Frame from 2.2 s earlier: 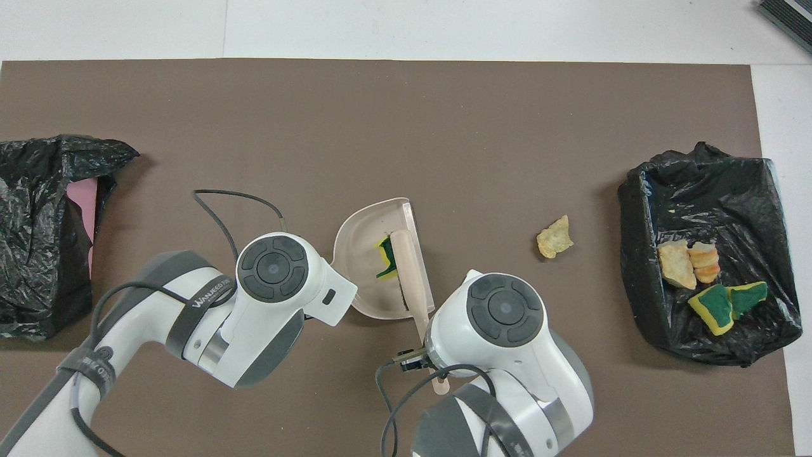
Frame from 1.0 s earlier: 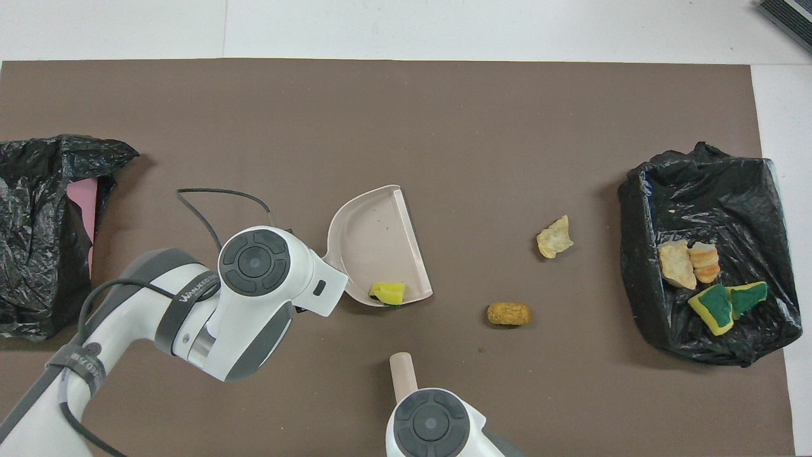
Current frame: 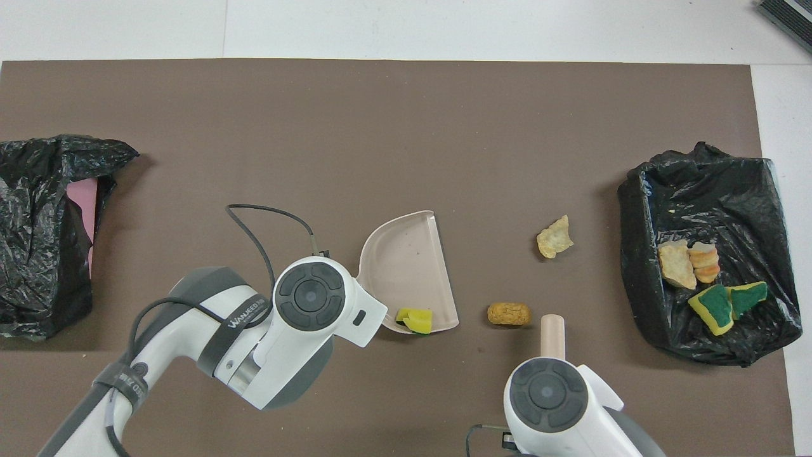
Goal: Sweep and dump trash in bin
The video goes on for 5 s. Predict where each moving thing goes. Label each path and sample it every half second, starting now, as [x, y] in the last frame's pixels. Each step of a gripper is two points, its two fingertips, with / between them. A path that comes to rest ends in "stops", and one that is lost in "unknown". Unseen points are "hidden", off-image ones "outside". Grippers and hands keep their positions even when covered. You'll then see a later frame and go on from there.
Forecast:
beige dustpan: [395, 277] [407, 296] [416, 307] [417, 299] [400, 279] [396, 269] [395, 269] [397, 279] [401, 283] [402, 281] [385, 258]
beige hand brush: [553, 396] [562, 375] [521, 346] [453, 348] [479, 309] [553, 287] [587, 275] [584, 272] [520, 292] [470, 313] [460, 314]
yellow-green sponge piece: [414, 320] [426, 340] [438, 351] [422, 338] [407, 318] [407, 310] [409, 311] [413, 319] [416, 323] [414, 323] [396, 298]
brown nugget: [509, 314] [509, 314] [489, 309] [414, 310] [395, 290] [393, 280] [393, 280] [395, 288] [399, 291] [399, 291] [375, 266]
pale bread piece: [554, 237] [554, 237] [554, 237] [554, 237] [554, 237] [554, 237] [553, 237] [549, 237] [481, 261] [435, 285] [412, 274]
robot's left gripper: [333, 298]/[330, 283] [344, 318]/[341, 302] [355, 334]/[352, 318] [358, 326]/[354, 311] [341, 310]/[336, 295] [338, 301]/[332, 286] [337, 311]/[330, 297] [342, 319]/[334, 305] [345, 321]/[338, 306] [346, 314]/[341, 299] [333, 289]/[328, 274]
robot's right gripper: outside/[547, 455] [575, 428]/[559, 426] [529, 394]/[515, 393] [465, 399]/[451, 399] [486, 361]/[472, 361] [569, 332]/[554, 332] [620, 309]/[605, 311] [607, 306]/[593, 308] [541, 326]/[529, 329] [481, 362]/[468, 365] [487, 353]/[473, 356]

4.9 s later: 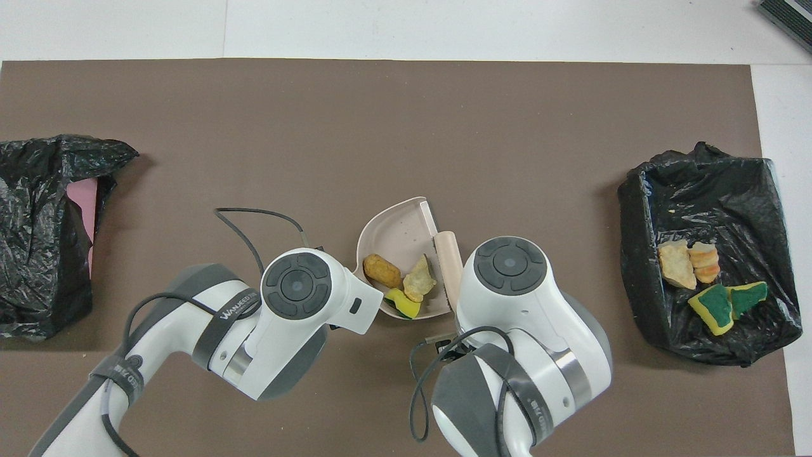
beige dustpan: [392, 263] [357, 241] [323, 219] [243, 192] [147, 199] [50, 207] [0, 217] [0, 213] hidden hidden [22, 206]
beige hand brush: [462, 310] [452, 332] [443, 355] [404, 401] [397, 409] [390, 415] stops
yellow-green sponge piece: [403, 302] [367, 280] [330, 258] [250, 237] [147, 244] [44, 252] [0, 261] hidden hidden hidden hidden
brown nugget: [382, 270] [346, 247] [310, 224] [234, 199] [138, 203] [42, 208] hidden hidden [28, 203] [35, 203] hidden
pale bread piece: [419, 278] [383, 256] [348, 234] [273, 210] [177, 219] [79, 228] [11, 237] hidden [37, 245] [37, 245] hidden
robot's left gripper: [335, 294]/[330, 280] [309, 271]/[305, 257] [253, 244]/[249, 229] [167, 219]/[165, 202] [72, 219]/[71, 201] outside outside outside outside outside outside
robot's right gripper: [484, 356]/[470, 360] [496, 352]/[481, 355] [460, 413]/[445, 415] outside outside outside outside [446, 369]/[410, 364] [551, 287]/[498, 274] [657, 254]/[594, 243] [688, 250]/[618, 240]

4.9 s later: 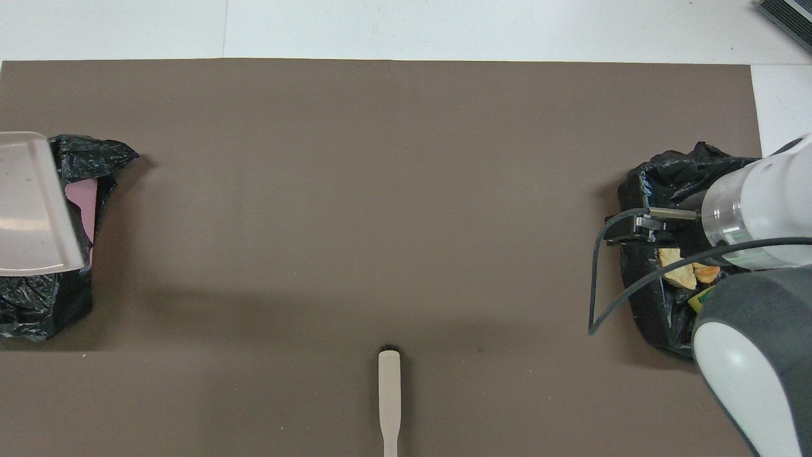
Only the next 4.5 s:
beige dustpan: [0, 208] [108, 196] [217, 195] [317, 205] [372, 207] [379, 210] stops
robot's left gripper: outside [30, 252]/[14, 237] [172, 259]/[153, 252] [307, 273]/[288, 269] [381, 262]/[365, 262] [383, 261]/[365, 261] [375, 237]/[326, 241] [310, 187]/[259, 196] [221, 171]/[165, 168] [157, 179]/[97, 172]
robot's right gripper: [682, 249]/[613, 238] [734, 244]/[658, 238] [745, 249]/[667, 242] [755, 249]/[677, 241] [766, 251]/[688, 241] [771, 249]/[693, 239] [777, 249]/[698, 238] stops

